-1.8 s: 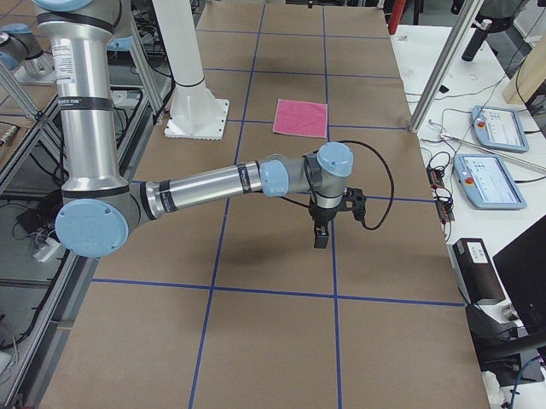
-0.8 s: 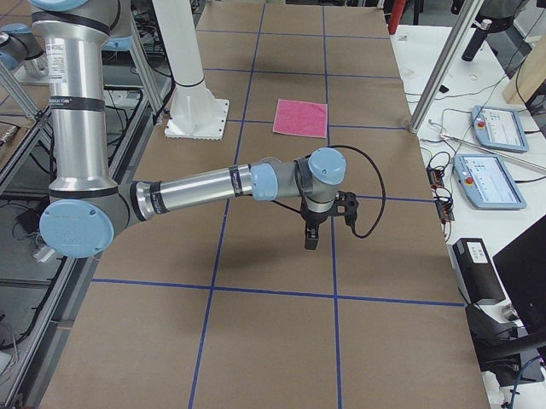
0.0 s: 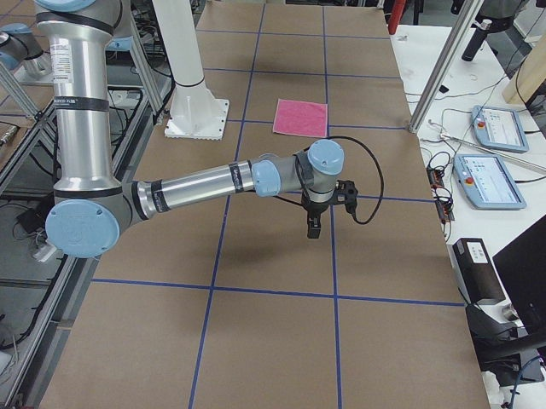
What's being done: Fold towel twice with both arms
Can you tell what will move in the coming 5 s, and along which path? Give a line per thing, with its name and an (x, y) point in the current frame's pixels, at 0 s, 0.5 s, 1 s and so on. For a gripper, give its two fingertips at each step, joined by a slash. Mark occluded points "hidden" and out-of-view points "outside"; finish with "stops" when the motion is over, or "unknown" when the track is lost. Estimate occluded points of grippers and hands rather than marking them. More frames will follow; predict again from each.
robot's right gripper: (310, 210)/(311, 235) (308, 182)/(306, 206) (298, 150)/(293, 170) (284, 123)/(276, 140) (281, 115)/(270, 129) (282, 118)/(270, 130) (282, 121)/(272, 130) (283, 125)/(273, 133) (282, 127)/(274, 134) stops

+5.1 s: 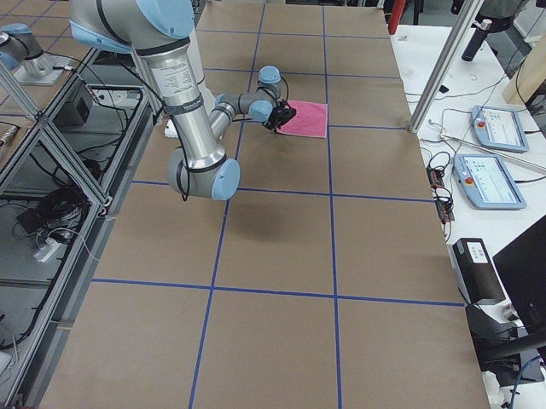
robot's left gripper: outside/(306, 2) outside/(306, 2) outside/(306, 2) outside/(306, 2) outside/(306, 2) outside/(306, 2) (306, 7)/(309, 12) (306, 34)/(313, 36) (293, 64)/(303, 65) (274, 88)/(284, 88) (270, 98)/(280, 99)

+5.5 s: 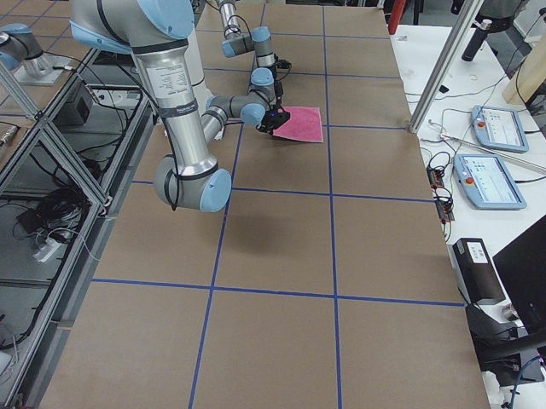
pink and grey towel: (298, 124) (298, 124) (298, 124) (298, 124) (301, 124) (303, 124) (305, 124) (307, 124) stops
robot's left gripper: (270, 102)/(278, 105) (269, 105)/(276, 107) (269, 106)/(275, 108) (271, 108)/(272, 108) (272, 107)/(272, 107) (273, 102)/(273, 102) (286, 97)/(286, 97) (299, 99)/(299, 99) (305, 100)/(305, 100) (309, 102)/(309, 102) (311, 103)/(311, 103)
robot's right gripper: (271, 133)/(271, 133) (271, 133)/(271, 133) (271, 133)/(271, 133) (271, 133)/(271, 133) (272, 133)/(271, 133) (277, 129)/(276, 129) (292, 126)/(292, 127) (306, 127)/(306, 127) (311, 127)/(311, 127) (317, 129)/(317, 129) (320, 129)/(319, 129)

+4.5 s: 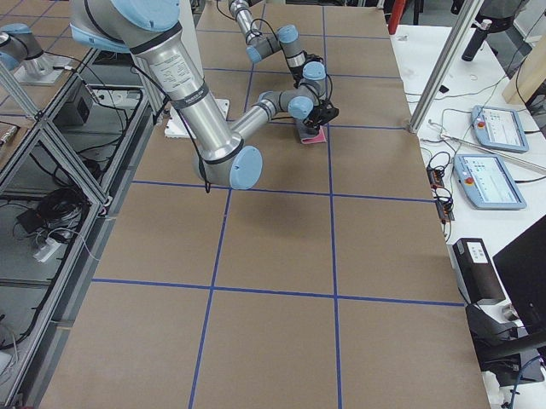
robot's left gripper: (309, 102)/(309, 102) (311, 103)/(311, 103) (308, 102)/(315, 103) (308, 97)/(321, 98) (310, 95)/(322, 96) (309, 95)/(322, 96) (305, 98)/(317, 100) stops
robot's right gripper: (317, 129)/(317, 129) (320, 129)/(320, 129) (326, 124)/(317, 130) (328, 121)/(312, 132) (313, 130)/(297, 140) (306, 135)/(292, 143) (308, 135)/(295, 142) (308, 137)/(297, 143) (305, 139)/(299, 142) (302, 138)/(302, 138) (293, 132)/(292, 133)

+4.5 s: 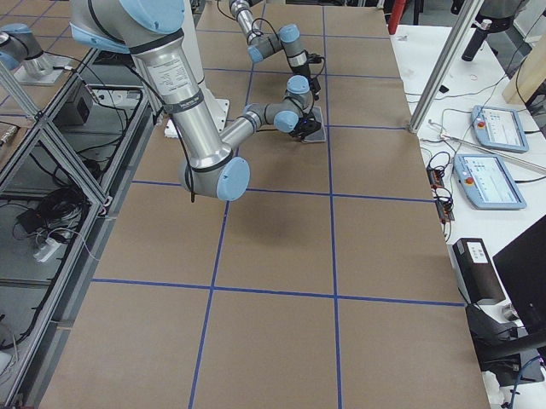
pink and grey towel: (311, 124) (302, 123) (293, 122) (285, 120) (282, 119) (282, 119) (282, 119) (282, 119) (284, 119) (287, 118) (291, 117)
robot's left gripper: (303, 98)/(316, 100) (303, 97)/(316, 98) (302, 96)/(315, 98) (302, 96)/(314, 98) (299, 96)/(311, 98) (293, 101)/(304, 104) (290, 104)/(298, 107) (292, 105)/(297, 107) (294, 107)/(294, 107) (297, 106)/(297, 106) (311, 108)/(311, 108)
robot's right gripper: (302, 138)/(302, 138) (291, 132)/(290, 132) (271, 123)/(271, 123) (262, 115)/(261, 115) (267, 110)/(258, 113) (281, 104)/(263, 110) (284, 103)/(266, 110) (284, 102)/(266, 108) (285, 103)/(267, 109) (287, 103)/(269, 109) (289, 102)/(271, 108)

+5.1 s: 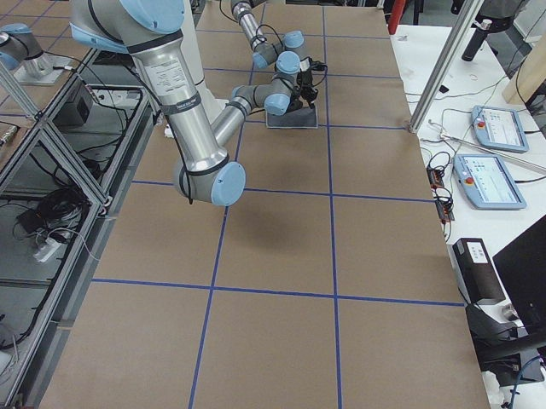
robot's left gripper: (314, 109)/(314, 109) (319, 110)/(320, 110) (317, 103)/(325, 105) (297, 94)/(308, 95) (283, 102)/(293, 103) (278, 106)/(285, 108) (277, 108)/(282, 109) (275, 109)/(280, 110) (278, 110)/(278, 110) (277, 106)/(277, 106) (283, 105)/(283, 105)
robot's right gripper: (290, 102)/(271, 108) (290, 103)/(272, 109) (291, 102)/(273, 108) (295, 103)/(276, 109) (299, 106)/(280, 112) (301, 107)/(282, 114) (304, 110)/(284, 116) stops

